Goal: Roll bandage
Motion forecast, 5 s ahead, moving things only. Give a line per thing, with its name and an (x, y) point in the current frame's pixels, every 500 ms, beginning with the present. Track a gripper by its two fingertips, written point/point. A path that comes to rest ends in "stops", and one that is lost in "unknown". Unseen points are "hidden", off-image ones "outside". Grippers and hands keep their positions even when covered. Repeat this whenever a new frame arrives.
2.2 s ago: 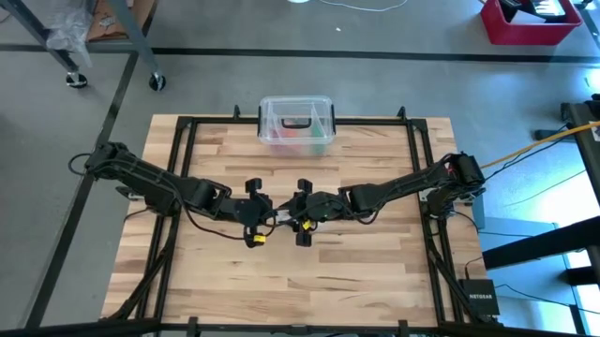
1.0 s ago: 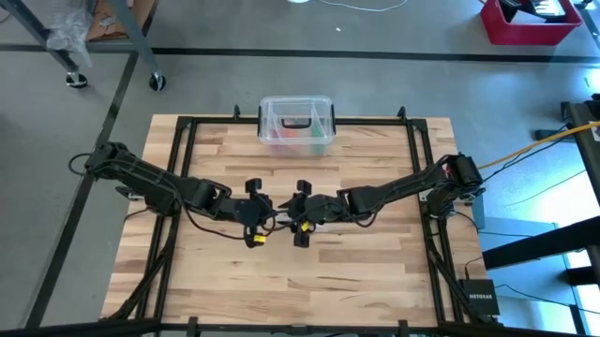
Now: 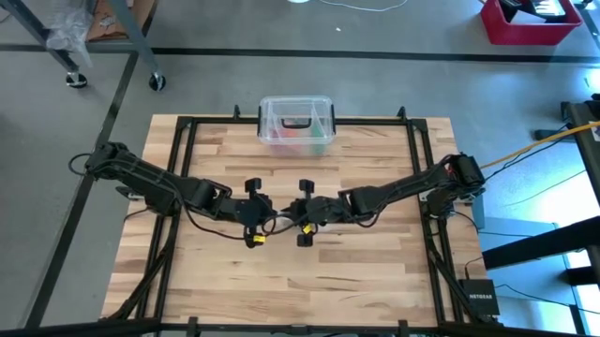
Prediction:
clear zip bag with dark item: (304, 219) (317, 219) (317, 219) (317, 219) (317, 216) (314, 212) (309, 208) (309, 208) (313, 211) stops
robot's left gripper: (275, 214)/(275, 214) (272, 213)/(272, 213) (284, 210)/(284, 216) (293, 209)/(294, 217) (293, 202)/(294, 203) (290, 195)/(290, 195) (286, 192)/(286, 192) (284, 192)/(284, 192) (286, 193)/(287, 195) (284, 182)/(288, 195) (263, 128)/(271, 139)
robot's right gripper: (282, 214)/(282, 212) (294, 213)/(294, 211) (295, 214)/(296, 212) (295, 214)/(295, 212) (295, 212)/(295, 210) (300, 208)/(301, 205) (322, 205)/(323, 202) (345, 202)/(345, 199) (343, 208)/(344, 205) (340, 196)/(343, 183) (340, 128)/(348, 121)

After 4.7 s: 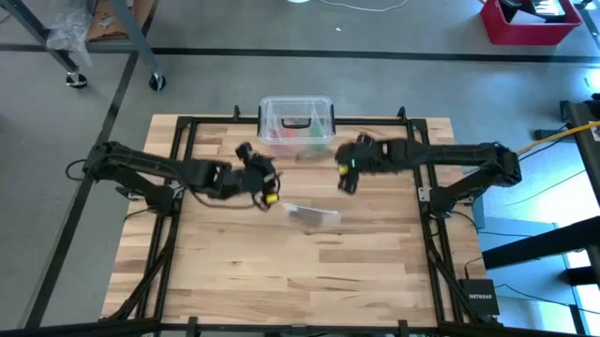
robot's left gripper: (276, 160)/(282, 172) (261, 114)/(269, 123) (273, 107)/(280, 116) (273, 116)/(280, 124) (274, 107)/(280, 117) (251, 111)/(258, 120) (251, 115)/(257, 123) (247, 117)/(254, 124) (253, 118)/(259, 125) (238, 124)/(244, 131) (243, 111)/(250, 119)
robot's right gripper: (339, 172)/(344, 160) (339, 112)/(348, 107) (329, 113)/(337, 108) (342, 119)/(350, 112) (319, 111)/(325, 103) (312, 121)/(317, 113) (313, 121)/(318, 113) (313, 121)/(318, 113) (313, 121)/(318, 113) (315, 123)/(320, 115) (328, 117)/(333, 109)

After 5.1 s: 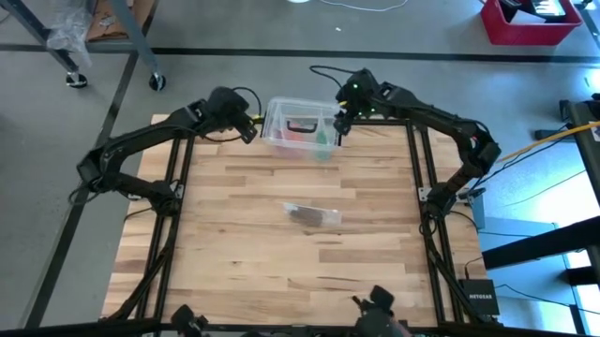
clear lid with black handle: (302, 123) (302, 123) (302, 123) (303, 123) (304, 122) (306, 121) (309, 121) (312, 121) (310, 119) (321, 123) (344, 133)
robot's left gripper: (244, 111)/(251, 119) (258, 117)/(264, 124) (261, 118)/(267, 125) (266, 124)/(271, 130) (267, 123)/(272, 129) (271, 125)/(275, 132) (272, 120)/(277, 127) (276, 123)/(280, 131) (275, 124)/(279, 132) (270, 117)/(273, 128) (269, 120)/(272, 131)
robot's right gripper: (335, 115)/(342, 107) (336, 124)/(340, 122) (333, 129)/(337, 127) (333, 128)/(337, 127) (336, 127)/(339, 125) (336, 127)/(340, 124) (334, 129)/(338, 126) (334, 128)/(337, 124) (335, 127)/(336, 126) (342, 132)/(343, 130) (371, 148)/(372, 146)

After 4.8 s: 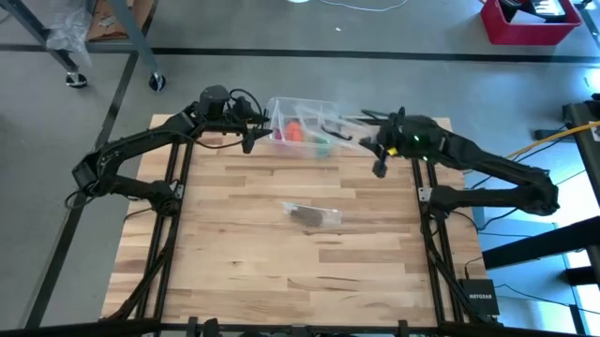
clear plastic storage box: (303, 128) (303, 128) (302, 137) (305, 151) stops
clear lid with black handle: (335, 128) (357, 140) (353, 153) (350, 166) (356, 172) (368, 163) (379, 172) (382, 180) stops
robot's left gripper: (269, 121)/(272, 131) (269, 120)/(272, 131) (269, 121)/(272, 131) (270, 122)/(272, 132) (272, 128)/(274, 139) (273, 129)/(275, 140) (273, 129)/(275, 140) (271, 132)/(273, 143) (274, 139)/(275, 150) (274, 142)/(276, 154) (267, 148)/(270, 159)
robot's right gripper: (359, 143)/(359, 141) (379, 160)/(380, 158) (377, 178)/(377, 176) (375, 175)/(376, 173) (390, 192)/(391, 190) (403, 176)/(404, 175) (395, 182)/(398, 177) (393, 202)/(398, 188) (354, 165)/(359, 150) (342, 149)/(348, 137) (339, 148)/(345, 137)

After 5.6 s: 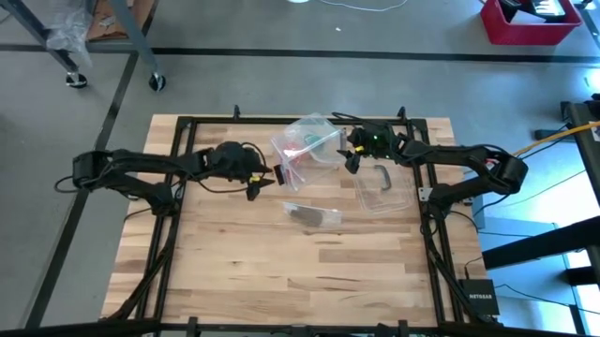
clear plastic storage box: (309, 152) (305, 151) (305, 150) (308, 150) (310, 155) (309, 159) (305, 157) (297, 147) stops
robot's left gripper: (271, 170)/(274, 180) (272, 169)/(276, 179) (272, 168)/(275, 179) (269, 168)/(272, 179) (261, 154)/(264, 166) (263, 145)/(266, 158) (264, 148)/(267, 160) (264, 148)/(267, 161) stops
robot's right gripper: (338, 150)/(343, 139) (333, 150)/(338, 141) (337, 140)/(338, 138) (342, 141)/(344, 139) (348, 139)/(350, 138) (340, 149)/(342, 148) (332, 145)/(340, 142) (332, 143)/(340, 138) (340, 192)/(342, 178) (343, 218)/(345, 204) (327, 215)/(330, 203)

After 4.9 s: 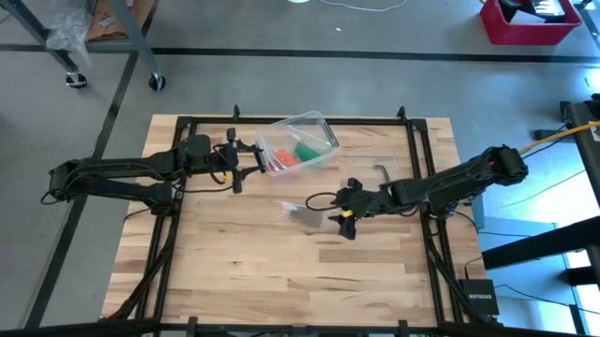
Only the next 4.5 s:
clear zip bag with dark item: (312, 215) (313, 207) (301, 150) (288, 137) (292, 143) (295, 147) stops
robot's left gripper: (264, 151)/(266, 165) (264, 151)/(266, 165) (264, 151)/(266, 165) (260, 141)/(264, 154) (256, 134)/(261, 146) (255, 133)/(261, 146) (255, 134)/(261, 146) (256, 135)/(261, 147) stops
robot's right gripper: (329, 218)/(332, 205) (321, 203)/(321, 202) (314, 133)/(315, 132) (301, 114)/(302, 114) (303, 131)/(303, 131) (308, 144)/(308, 143) (306, 152)/(307, 151) (306, 155)/(307, 153) (305, 153)/(311, 144) (302, 136)/(307, 129)

